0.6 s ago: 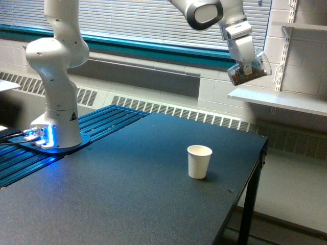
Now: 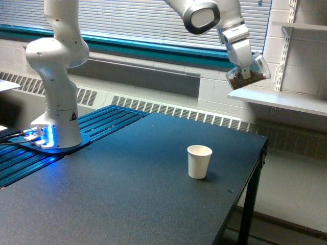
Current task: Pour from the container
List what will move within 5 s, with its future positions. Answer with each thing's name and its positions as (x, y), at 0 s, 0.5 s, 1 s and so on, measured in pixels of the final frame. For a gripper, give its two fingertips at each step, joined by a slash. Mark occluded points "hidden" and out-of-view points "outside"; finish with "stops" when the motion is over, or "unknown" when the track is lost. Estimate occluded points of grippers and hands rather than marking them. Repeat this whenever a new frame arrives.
clear plastic cup: (249, 72) (236, 79) (223, 86) (205, 97) (189, 108) (183, 114) (179, 120) (179, 124) stops
gripper: (244, 77)/(244, 77) (237, 82)/(236, 82) (218, 92)/(218, 92) (199, 103)/(199, 102) (185, 113)/(185, 113) (179, 119)/(179, 119) (176, 124)/(175, 124) (176, 128)/(176, 128) stops

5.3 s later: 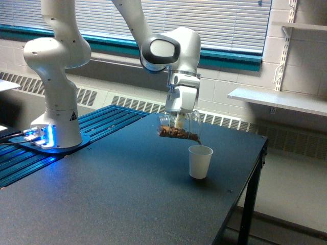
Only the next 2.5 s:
clear plastic cup: (180, 126) (180, 125) (181, 124) (179, 123) (178, 121) (176, 116)
gripper: (176, 129)/(176, 128) (177, 127)/(176, 127) (177, 126)/(177, 126) (176, 125)/(175, 125) (175, 122)/(174, 122) (173, 118)/(172, 118)

